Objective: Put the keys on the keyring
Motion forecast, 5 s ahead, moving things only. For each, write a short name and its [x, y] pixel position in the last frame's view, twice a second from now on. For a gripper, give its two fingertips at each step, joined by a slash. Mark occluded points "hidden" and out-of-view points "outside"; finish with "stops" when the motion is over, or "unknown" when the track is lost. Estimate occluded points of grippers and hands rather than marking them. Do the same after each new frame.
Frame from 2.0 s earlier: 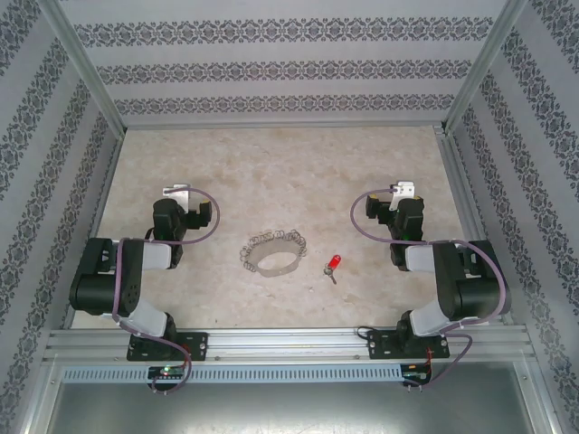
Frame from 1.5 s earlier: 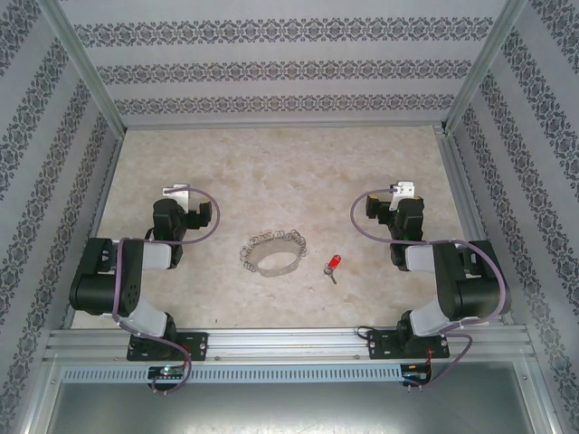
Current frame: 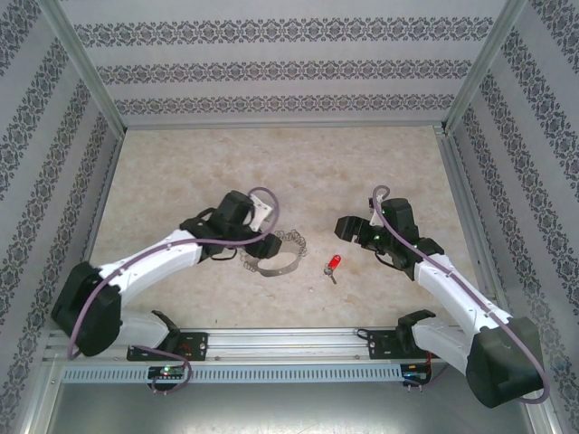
robot's left gripper: [261, 233]/[278, 244] [287, 247]/[294, 255] [293, 253]/[298, 260] [295, 256]/[298, 261] [299, 254]/[301, 258] [299, 252]/[301, 257] [280, 231]/[286, 236] [253, 215]/[265, 219] [245, 210]/[258, 214] stops
robot's right gripper: [338, 226]/[357, 233] [339, 230]/[364, 240] [348, 224]/[370, 237] [345, 225]/[363, 237] [345, 229]/[361, 239] [345, 235]/[361, 244] [321, 250]/[341, 251] [304, 261]/[327, 253] [302, 261]/[325, 251] [307, 259]/[330, 248] [313, 251]/[337, 241]

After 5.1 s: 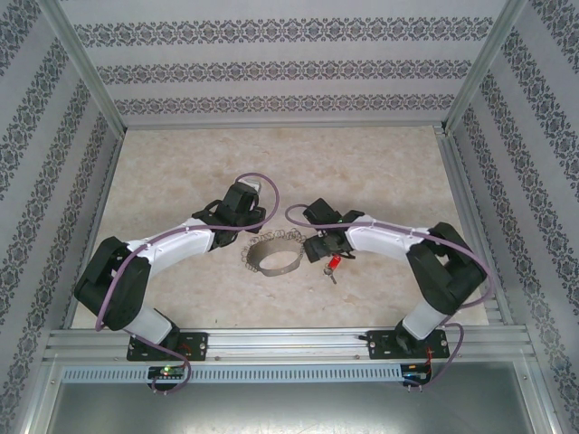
robot's left gripper: [245, 210]/[259, 213] [281, 235]/[292, 241] [291, 257]/[299, 264] [293, 253]/[300, 260] [297, 251]/[303, 257] [298, 252]/[303, 256] stops
robot's right gripper: [315, 251]/[339, 243] [326, 240]/[351, 237] [334, 235]/[357, 239] [337, 235]/[360, 240] [339, 234]/[361, 241] [340, 234]/[362, 240] [337, 235]/[363, 242] [342, 239]/[362, 245] [332, 261]/[343, 261] [328, 263]/[336, 262] [323, 266]/[332, 265]

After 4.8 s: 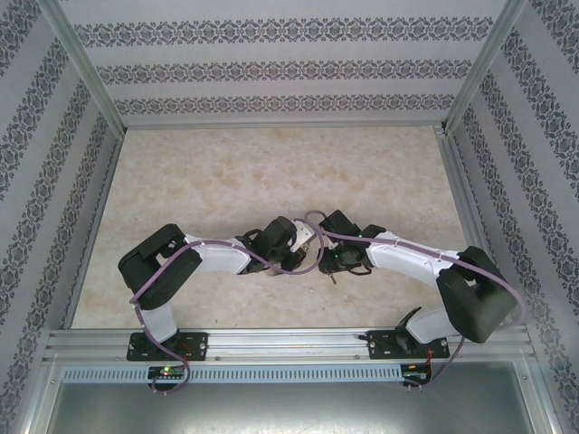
key with red tag: [332, 269] [332, 269] [329, 267] [327, 267] hidden hidden [336, 253] [332, 250] [329, 247] [326, 243] [324, 239]
robot's left gripper: [302, 252]/[302, 252] [302, 252]/[302, 252] [301, 251]/[302, 252] [301, 251]/[302, 252] [302, 250]/[302, 251] [304, 246]/[305, 247] [306, 241]/[307, 241] stops
robot's right gripper: [324, 265]/[332, 264] [324, 268]/[332, 266] [327, 265]/[329, 264] [331, 265]/[332, 265] [342, 262]/[343, 262] [345, 250]/[345, 250] [332, 247]/[332, 247] [321, 249]/[321, 249] [317, 243]/[317, 243] [318, 240]/[318, 240] [325, 234]/[325, 234]

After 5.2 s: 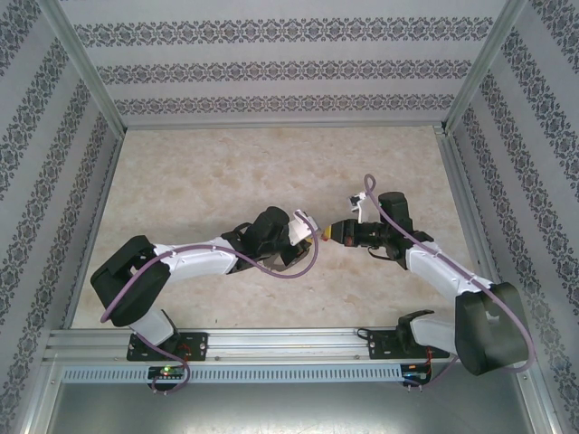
key with red tag: [323, 237] [322, 238] [322, 241] [323, 247] [315, 243] [311, 244] [311, 244] [314, 241] [317, 239] [324, 235] [324, 236]
robot's right gripper: [326, 232]/[326, 232] [324, 233]/[324, 233] [329, 242]/[329, 242] [339, 254]/[341, 255] [336, 237]/[348, 241] [324, 246]/[336, 245] [325, 245]/[334, 243] [325, 240]/[327, 239] [327, 239]/[328, 239] [332, 238]/[333, 238] [324, 239]/[324, 239]

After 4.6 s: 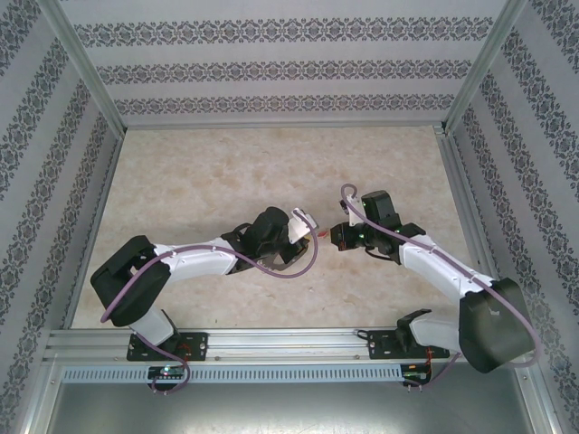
key with red tag: [326, 234] [323, 237] [321, 239] [320, 239] [320, 239] [318, 239] [315, 240] stops
robot's right gripper: [330, 236]/[331, 236] [322, 241]/[322, 241] [316, 244]/[316, 244] [316, 240]/[316, 240] [316, 239]/[316, 239] [318, 236]/[318, 236] [317, 241]/[317, 241] [313, 241]/[315, 241] [322, 230]/[329, 230] [318, 233]/[324, 231] [314, 234]/[318, 233]

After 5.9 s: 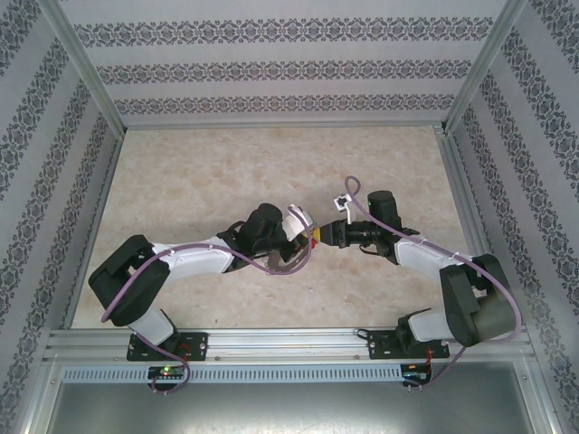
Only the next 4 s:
robot's left gripper: [310, 236]/[310, 236] [309, 233]/[309, 234] [307, 227]/[307, 228] [308, 229]/[308, 229] [308, 229]/[308, 230] [306, 228]/[306, 228] [304, 217]/[309, 224] [298, 203]/[304, 213] [303, 206]/[310, 213]

